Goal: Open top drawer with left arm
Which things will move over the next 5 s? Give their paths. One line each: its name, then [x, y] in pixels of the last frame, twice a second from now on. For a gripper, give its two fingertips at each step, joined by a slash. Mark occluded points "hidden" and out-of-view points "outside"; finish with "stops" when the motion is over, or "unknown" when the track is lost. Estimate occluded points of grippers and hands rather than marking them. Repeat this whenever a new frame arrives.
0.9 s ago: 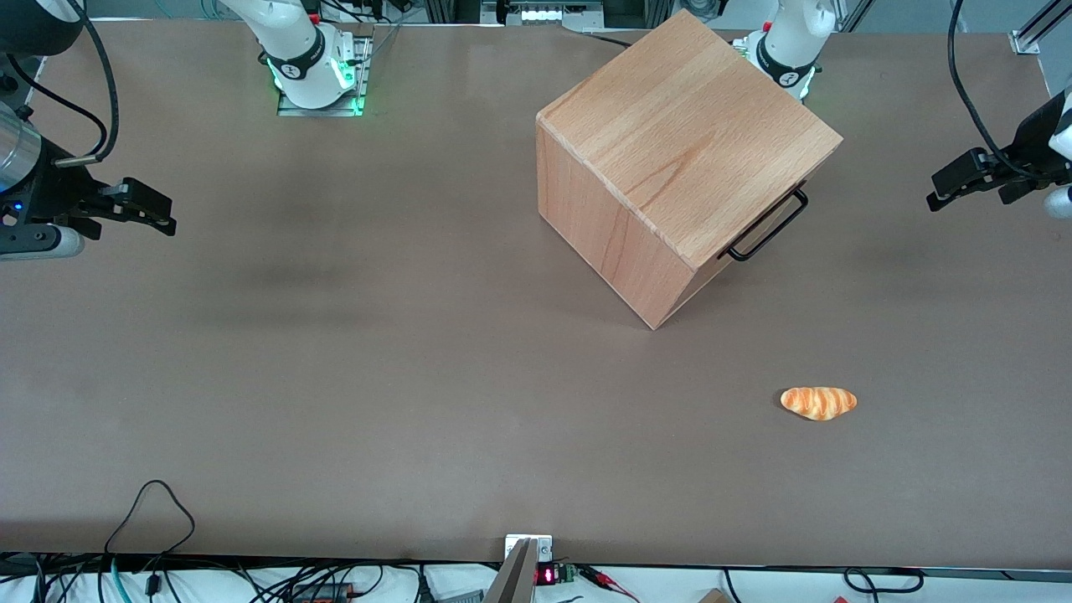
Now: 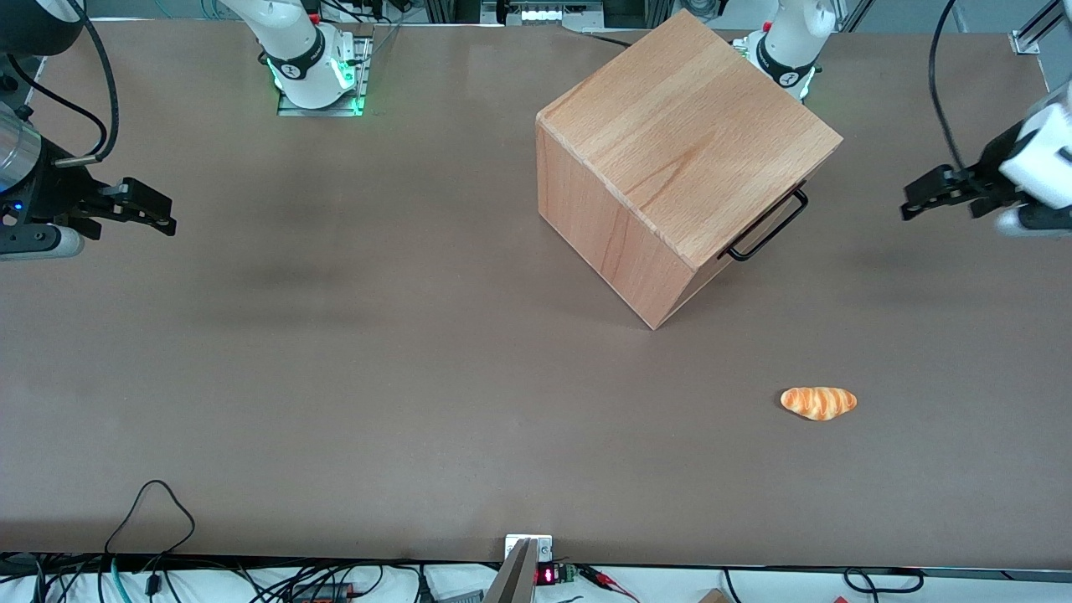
wooden top drawer with black handle: [697, 171] [697, 171] [697, 171] [697, 171] [697, 171] [697, 171] [697, 171] [703, 177] [739, 210] [774, 241] [789, 256]
gripper: [906, 212]/[969, 210] [852, 234]/[908, 250] [806, 223]/[852, 252] [789, 224]/[828, 260] [781, 222]/[817, 260] [771, 229]/[806, 267] [768, 232]/[802, 269] [772, 235]/[807, 272] [817, 265]/[859, 297] [858, 291]/[907, 318] [873, 302]/[925, 328]

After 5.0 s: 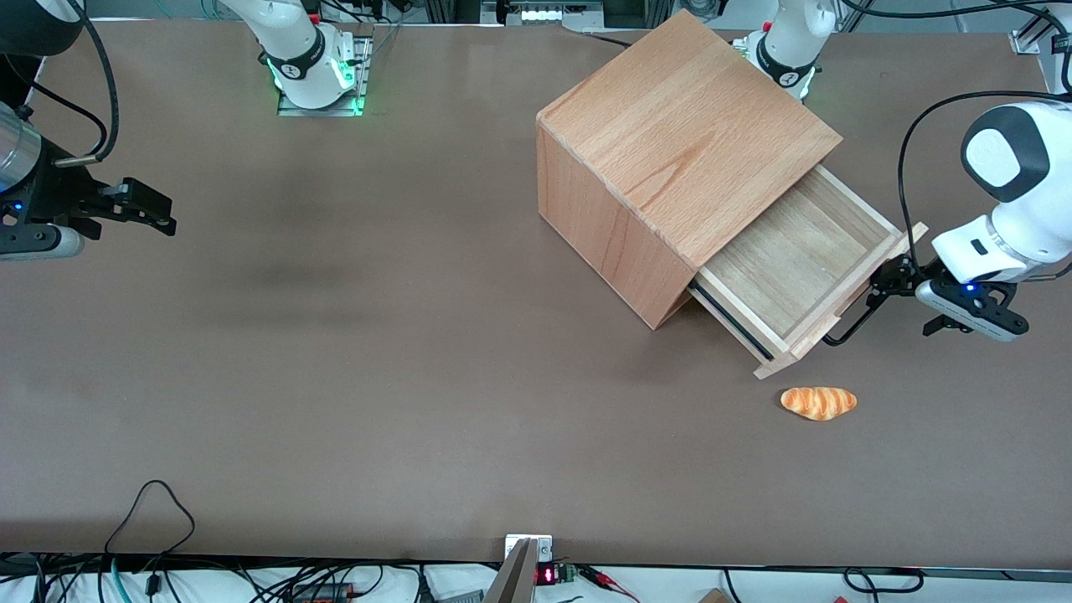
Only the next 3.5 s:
gripper: [873, 302]/[924, 328] [876, 302]/[928, 328] [871, 293]/[922, 322] [875, 279]/[925, 310] [912, 235]/[969, 263] [958, 184]/[1027, 197] [963, 181]/[1034, 188] [963, 181]/[1034, 188]

